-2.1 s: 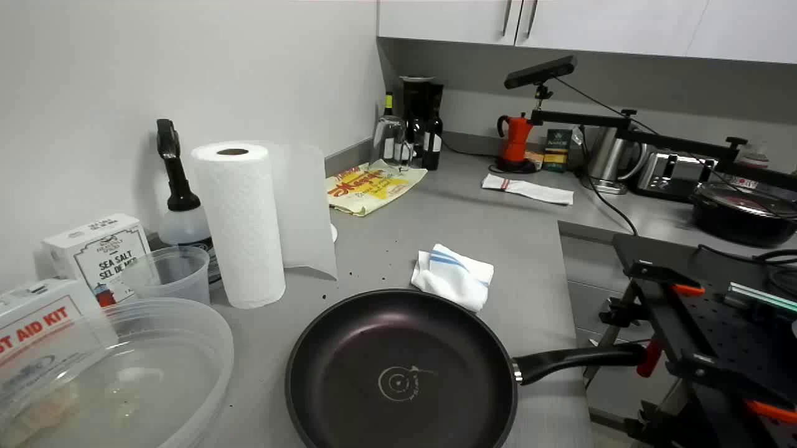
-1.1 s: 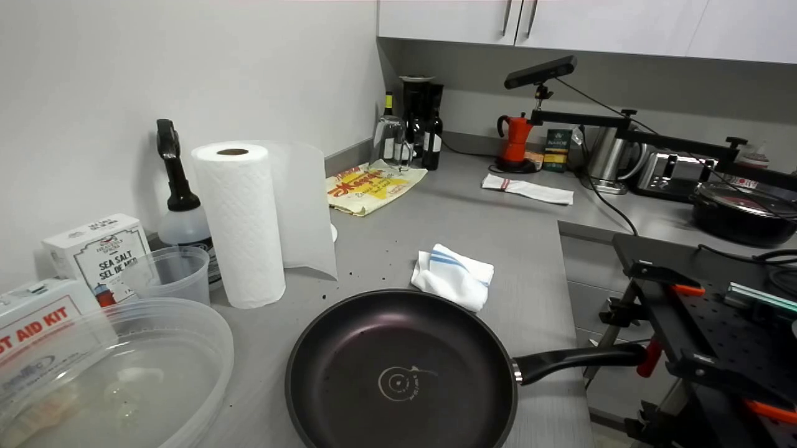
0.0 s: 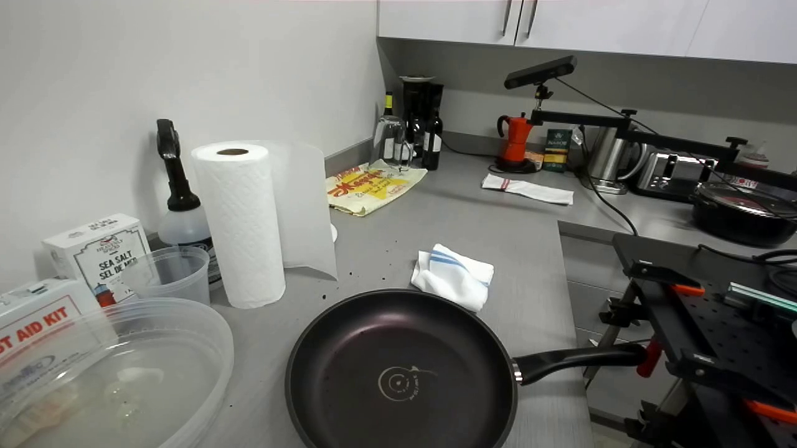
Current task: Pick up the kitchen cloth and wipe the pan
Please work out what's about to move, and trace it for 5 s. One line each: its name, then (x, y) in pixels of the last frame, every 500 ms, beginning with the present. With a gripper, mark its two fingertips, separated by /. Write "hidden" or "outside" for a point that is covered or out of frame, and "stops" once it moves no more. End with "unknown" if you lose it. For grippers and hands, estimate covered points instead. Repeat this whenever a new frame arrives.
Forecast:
gripper: outside outside (563, 101)/(557, 114) (519, 156)/(487, 170) (500, 181)/(461, 191) (495, 198)/(455, 206) (479, 214)/(440, 222) (481, 236)/(443, 245) (479, 246)/(441, 255) stops

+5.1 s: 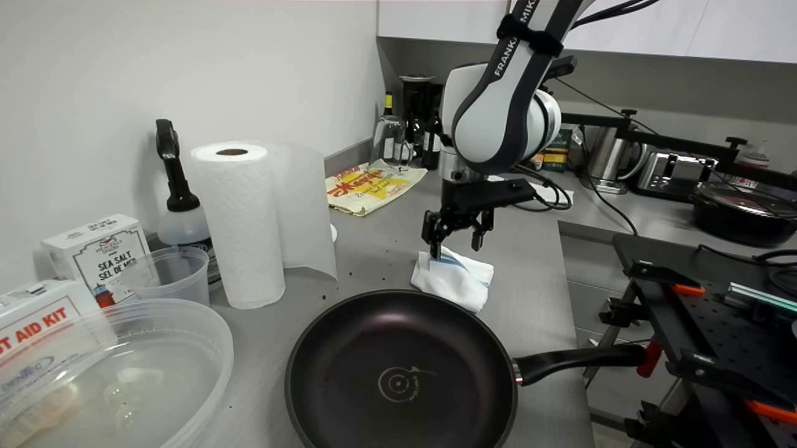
white cloth with blue stripes: (452, 276) (452, 276) (452, 276) (452, 278) (451, 279) (449, 277) (440, 270) (425, 258) (410, 247) (399, 255) (411, 279)
gripper: (474, 249)/(437, 259) (477, 253)/(442, 263) (470, 257)/(435, 266) (468, 265)/(433, 274) (465, 272)/(437, 280) (453, 276)/(444, 278) (451, 276)/(445, 278) (442, 267)/(437, 268) (416, 241)/(411, 243) (399, 244)/(393, 246) (413, 271)/(408, 275)

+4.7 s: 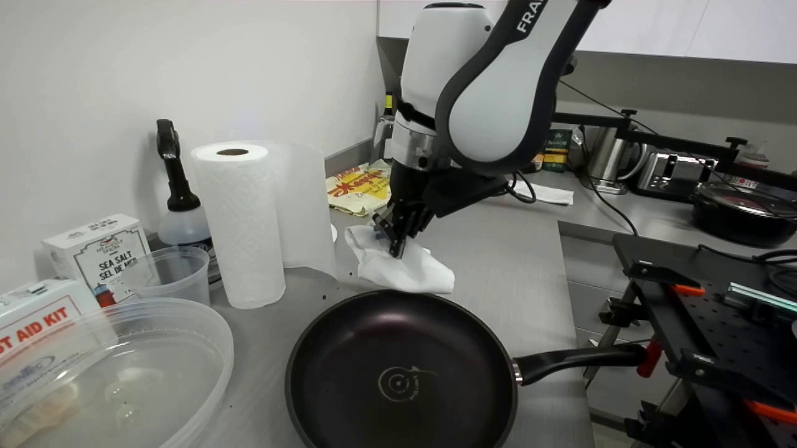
white cloth with blue stripes: (398, 263) (417, 287) (422, 308) (424, 326) (421, 339) (417, 351) (408, 376) (394, 410) (384, 433) (373, 425) (360, 416)
gripper: (401, 253)/(395, 256) (419, 278)/(414, 282) (427, 302)/(422, 307) (425, 311)/(419, 315) (424, 314)/(418, 318) (422, 332)/(416, 337) (410, 357)/(404, 363) (397, 398)/(390, 404) (392, 419)/(385, 426) (381, 412)/(373, 419) (366, 406)/(357, 412)

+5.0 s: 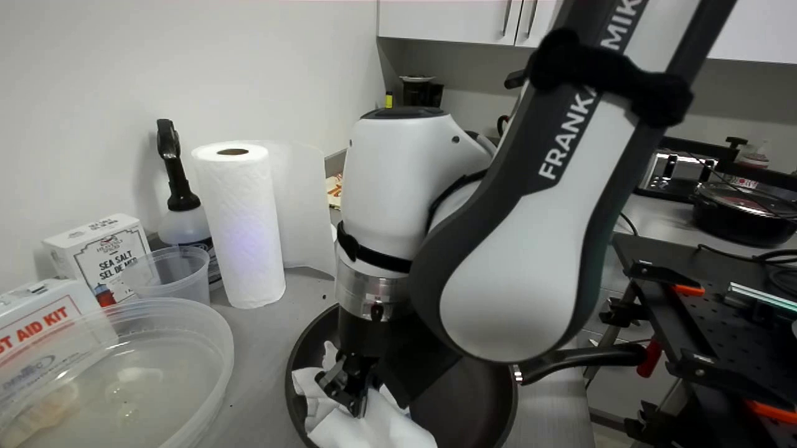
white cloth with blue stripes: (360, 416) (352, 330) (373, 250) (406, 235) (421, 249) (431, 268) stops
gripper: (366, 406)/(357, 412) (351, 319)/(343, 323) (377, 238)/(371, 241) (410, 221)/(404, 223) (431, 246)/(426, 248) (435, 260)/(430, 263) (430, 266)/(424, 268) (438, 266)/(420, 272) (442, 250)/(407, 264) (448, 228)/(414, 245) (483, 217)/(460, 242)

